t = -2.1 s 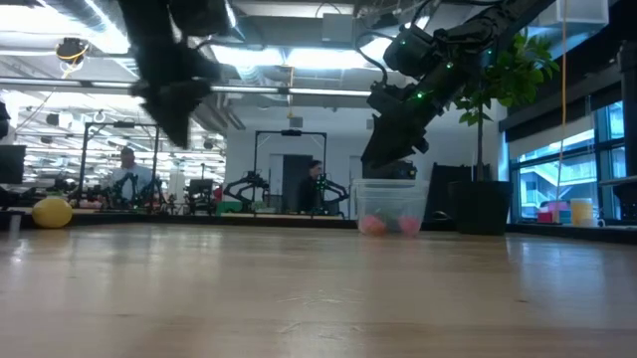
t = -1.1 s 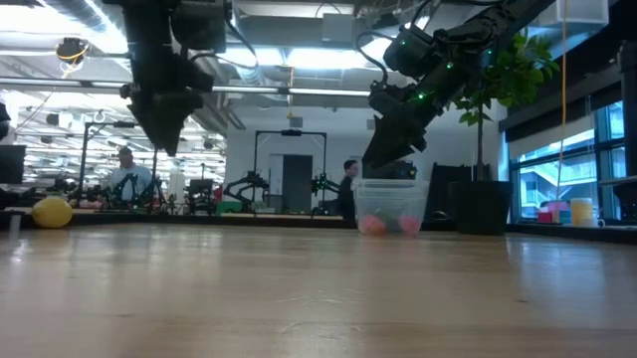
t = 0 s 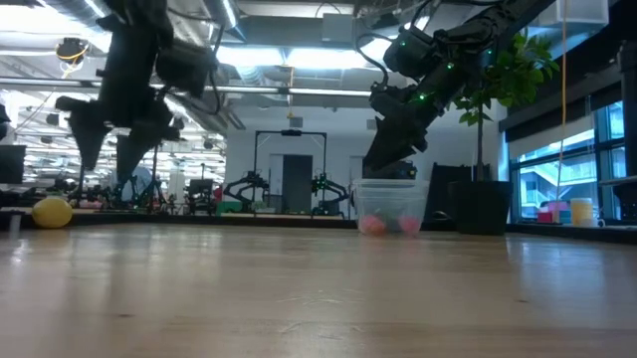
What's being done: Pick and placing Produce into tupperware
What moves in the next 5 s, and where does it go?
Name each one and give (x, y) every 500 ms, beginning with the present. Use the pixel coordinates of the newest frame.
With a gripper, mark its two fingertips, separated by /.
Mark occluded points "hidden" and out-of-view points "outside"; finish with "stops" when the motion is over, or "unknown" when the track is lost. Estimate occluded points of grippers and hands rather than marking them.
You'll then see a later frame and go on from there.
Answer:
yellow lemon: (52, 213) (52, 213) (52, 213) (55, 213) (94, 207) (133, 202) (197, 173) (298, 108) (302, 100) (298, 104) (297, 105)
robot's left gripper: (89, 168)/(118, 180) (57, 179)/(92, 195) (49, 192)/(87, 208) (35, 204)/(73, 222) (39, 211)/(69, 228) (56, 215)/(75, 227) (222, 182)/(236, 175) (308, 115)/(309, 101) (315, 106)/(311, 93) (309, 112)/(305, 100) (308, 113)/(304, 100)
robot's right gripper: (365, 164)/(373, 169) (366, 164)/(373, 168) (366, 165)/(373, 168) (366, 165)/(373, 168) (366, 165)/(373, 168) (368, 166)/(374, 170) (369, 167)/(375, 171) (350, 150)/(351, 150) (326, 119)/(326, 118) (322, 111)/(318, 97) (318, 104)/(317, 91)

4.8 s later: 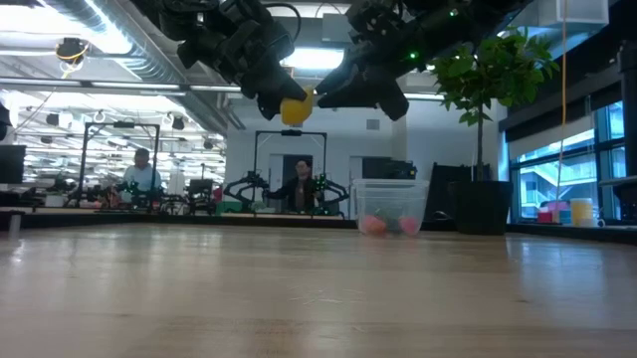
yellow lemon: (297, 105) (297, 105) (300, 102) (309, 85) (314, 76) (317, 72) (319, 64) (320, 62) (322, 66) (330, 82) (356, 119)
robot's left gripper: (309, 113)/(305, 100) (308, 113)/(304, 100) (312, 109)/(308, 96) (322, 93)/(318, 78) (329, 83)/(327, 63) (331, 79)/(329, 59) (333, 72)/(329, 51) (334, 70)/(330, 49) (335, 76)/(333, 54) (332, 76)/(327, 46) (296, 129)/(299, 109)
robot's right gripper: (319, 105)/(317, 92) (318, 105)/(316, 88) (317, 105)/(315, 83) (308, 84)/(303, 65) (308, 82)/(300, 57) (306, 77)/(303, 62) (307, 81)/(304, 66) (306, 76)/(304, 64) (308, 82)/(307, 70) (312, 91)/(311, 77) (338, 132)/(339, 121)

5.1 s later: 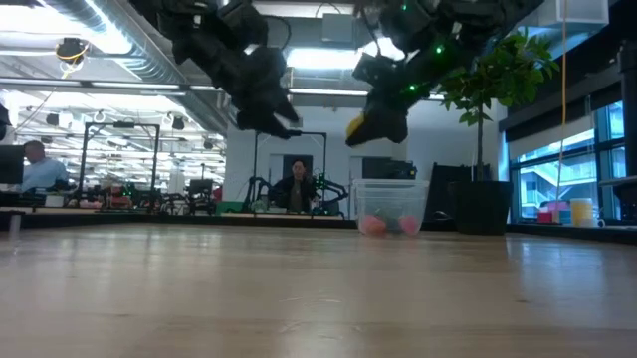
yellow lemon: (362, 127) (378, 157) (383, 203) (383, 205) (383, 206) (382, 206) (381, 207) (384, 211) (387, 215) stops
robot's left gripper: (290, 137)/(296, 120) (284, 142)/(293, 129) (285, 141)/(294, 128) (286, 141)/(294, 128) (286, 141)/(294, 128) (286, 141)/(294, 128) (286, 141)/(294, 128) (286, 141)/(294, 128) (280, 146)/(286, 134) (220, 171)/(220, 160) (184, 123)/(197, 107)
robot's right gripper: (345, 141)/(347, 130) (365, 164)/(368, 160) (371, 202)/(374, 199) (370, 203)/(373, 199) (370, 203)/(373, 199) (370, 203)/(373, 199) (370, 203)/(373, 199) (370, 203)/(373, 199) (367, 184)/(371, 182) (416, 145)/(418, 150) (402, 108)/(401, 119)

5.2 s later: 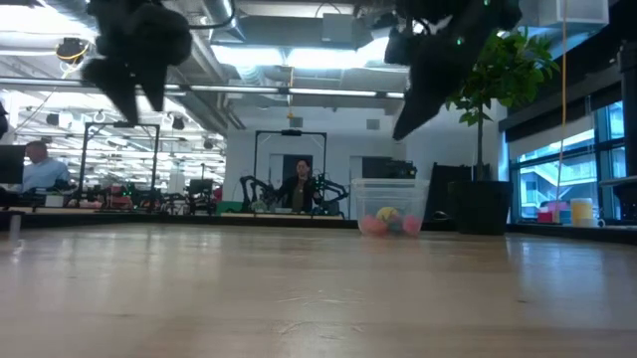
robot's left gripper: (139, 124)/(159, 112) (43, 121)/(82, 112) outside outside outside outside outside outside outside outside (157, 155)/(167, 154)
robot's right gripper: (400, 129)/(397, 136) (393, 158)/(391, 162) (383, 159)/(383, 164) (378, 153)/(378, 158) (376, 151)/(376, 156) (376, 151)/(376, 156) (374, 150)/(374, 154) (374, 149)/(374, 154) (375, 150)/(374, 154) (374, 150)/(373, 154) (344, 103)/(349, 117)

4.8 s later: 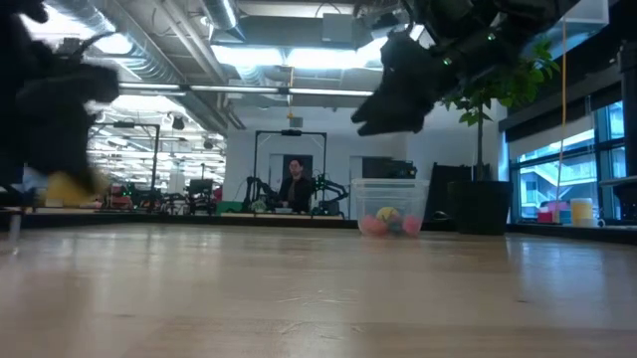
yellow-orange fruit: (76, 186) (221, 119) (282, 99) (300, 96) (304, 94) (308, 92) (325, 87) (342, 83) (350, 81) stops
robot's left gripper: (69, 198)/(85, 195) (237, 113)/(243, 120) (289, 104)/(293, 114) (307, 95)/(313, 106) (315, 83)/(320, 94) (312, 89)/(319, 98) (321, 74)/(328, 80) (349, 82)/(357, 91) (353, 75)/(362, 83) stops
robot's right gripper: (355, 124)/(360, 136) (333, 70)/(338, 90) (331, 66)/(339, 91) (330, 62)/(337, 85) (320, 62)/(332, 102) (319, 57)/(330, 95) (319, 51)/(329, 90) (319, 51)/(329, 90) (320, 61)/(331, 99) (322, 69)/(329, 91) (322, 68)/(328, 89)

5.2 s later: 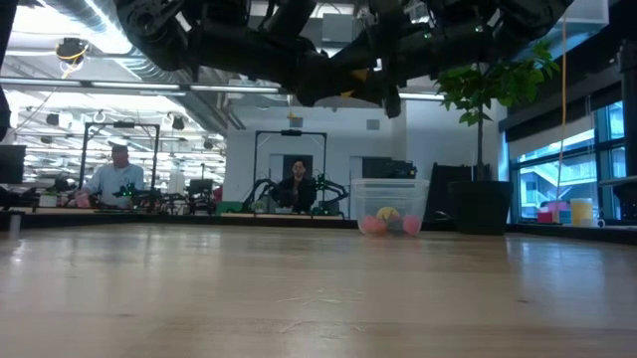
yellow-orange fruit: (354, 80) (363, 103) (378, 142) (391, 177) (393, 190) (397, 213) stops
robot's left gripper: (352, 76)/(362, 84) (341, 100)/(354, 107) (328, 124)/(341, 133) (328, 124)/(341, 132) (328, 123)/(341, 132) (308, 115)/(321, 121) (256, 86)/(265, 81) (214, 108)/(222, 100) (192, 127)/(199, 118) (186, 116)/(193, 106) (176, 116)/(182, 106)
robot's right gripper: (322, 68)/(329, 89) (330, 98)/(338, 114) (361, 153)/(373, 162) (364, 186)/(376, 193) (362, 192)/(376, 198) (362, 155)/(375, 164) (416, 68)/(424, 79) (447, 80)/(453, 90) (470, 94)/(474, 106) (484, 96)/(487, 110) (486, 106)/(491, 117)

